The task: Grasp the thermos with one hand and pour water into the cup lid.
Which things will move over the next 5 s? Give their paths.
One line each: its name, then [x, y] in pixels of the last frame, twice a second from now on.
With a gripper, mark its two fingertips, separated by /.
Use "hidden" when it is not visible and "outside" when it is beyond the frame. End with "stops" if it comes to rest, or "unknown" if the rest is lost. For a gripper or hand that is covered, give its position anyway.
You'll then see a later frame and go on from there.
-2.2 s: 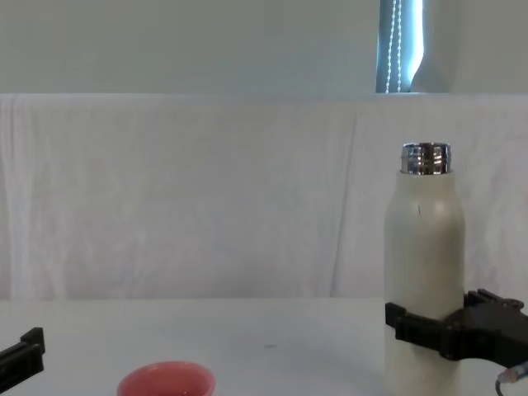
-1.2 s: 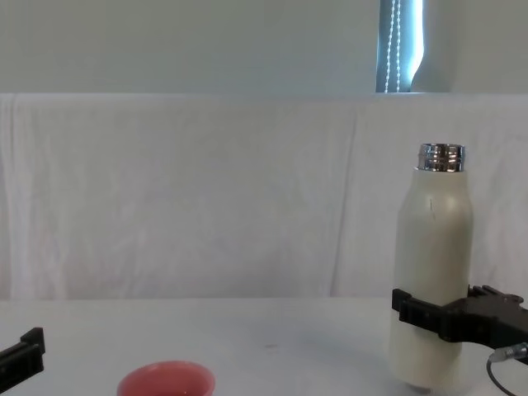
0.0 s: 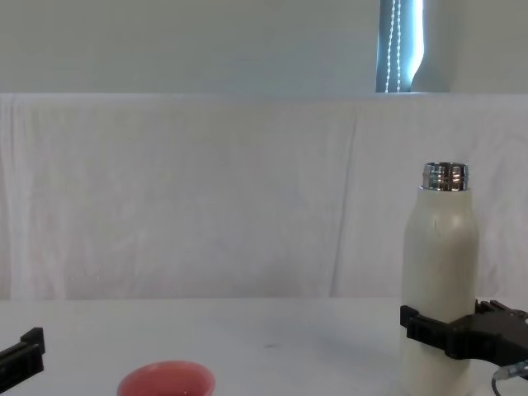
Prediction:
robot's right gripper: [403, 306]/[457, 298] [401, 307]/[455, 299] [400, 307]/[457, 298] [400, 307]/[457, 298] [397, 302]/[454, 294] [400, 300]/[456, 292] [406, 301]/[463, 293] [408, 297]/[464, 290] [425, 304]/[482, 296] [445, 293]/[505, 287] [444, 289]/[508, 285]

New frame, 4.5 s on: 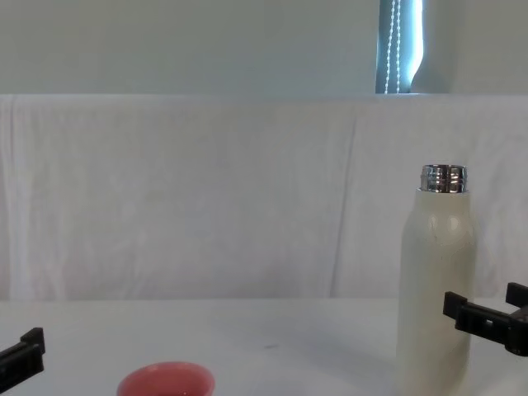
robot's right gripper: [445, 293]/[505, 287] [444, 289]/[508, 285] [419, 320]/[484, 314] [426, 318]/[492, 313] stops

